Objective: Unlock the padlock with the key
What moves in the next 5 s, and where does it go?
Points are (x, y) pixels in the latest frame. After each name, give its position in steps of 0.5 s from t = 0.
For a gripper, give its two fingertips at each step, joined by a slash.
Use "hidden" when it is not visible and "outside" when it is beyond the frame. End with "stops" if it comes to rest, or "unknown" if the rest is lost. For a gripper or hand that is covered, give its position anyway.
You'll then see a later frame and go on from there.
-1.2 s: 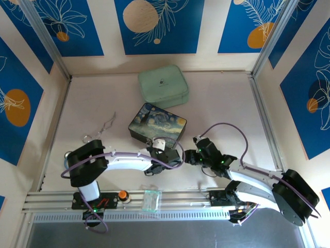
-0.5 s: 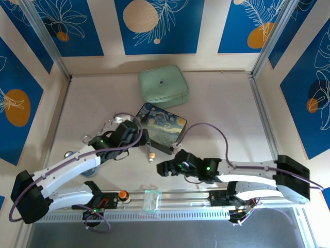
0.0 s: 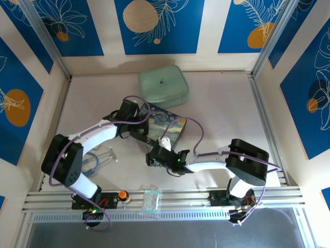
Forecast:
Starry Night tin box: (157, 128) (158, 127) (159, 127) (162, 128) (169, 129) (173, 129) (173, 128) (174, 127) (174, 125) stops
brass padlock with key: (151, 153) hidden hidden hidden hidden hidden hidden hidden (178, 149) stops
robot's left gripper: (127, 121)/(143, 120) (128, 122)/(144, 122) (127, 123)/(143, 123) (128, 128)/(142, 127) (131, 135)/(146, 134) (145, 133)/(156, 133) (149, 136)/(161, 137) (158, 129)/(171, 136) (168, 127)/(176, 142) (169, 132)/(174, 142) (171, 133)/(174, 142)
robot's right gripper: (151, 156)/(165, 154) (149, 154)/(160, 152) (152, 153)/(159, 153) (157, 155)/(162, 155) (173, 159)/(177, 160) (174, 158)/(178, 159) (180, 153)/(183, 155) (180, 153)/(184, 155) (180, 153)/(184, 154) (181, 152)/(184, 154) (180, 148)/(182, 151)

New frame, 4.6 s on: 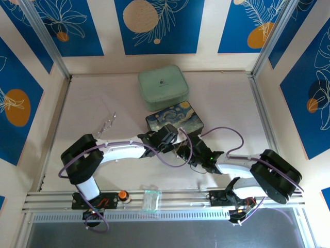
Starry Night tin box: (175, 124) (174, 122) (174, 121) (171, 121) (168, 121) stops
brass padlock with key: (178, 150) (179, 148) (190, 145) (197, 142) (200, 142) (202, 143) (204, 143) (205, 143) stops
robot's left gripper: (170, 132)/(174, 142) (171, 133)/(175, 141) (172, 134)/(176, 142) (168, 134)/(172, 144) (155, 129)/(165, 144) (144, 128)/(158, 139) (139, 131)/(156, 140) (130, 130)/(148, 135) (101, 125)/(121, 124) (87, 129)/(106, 127) (94, 123)/(112, 122)
robot's right gripper: (180, 151)/(183, 153) (180, 147)/(183, 150) (188, 140)/(190, 143) (197, 139)/(199, 142) (197, 143)/(201, 145) (199, 144)/(203, 145) (204, 146)/(209, 147) (205, 146)/(212, 146) (202, 132)/(221, 133) (214, 121)/(232, 123) (211, 115)/(228, 116)

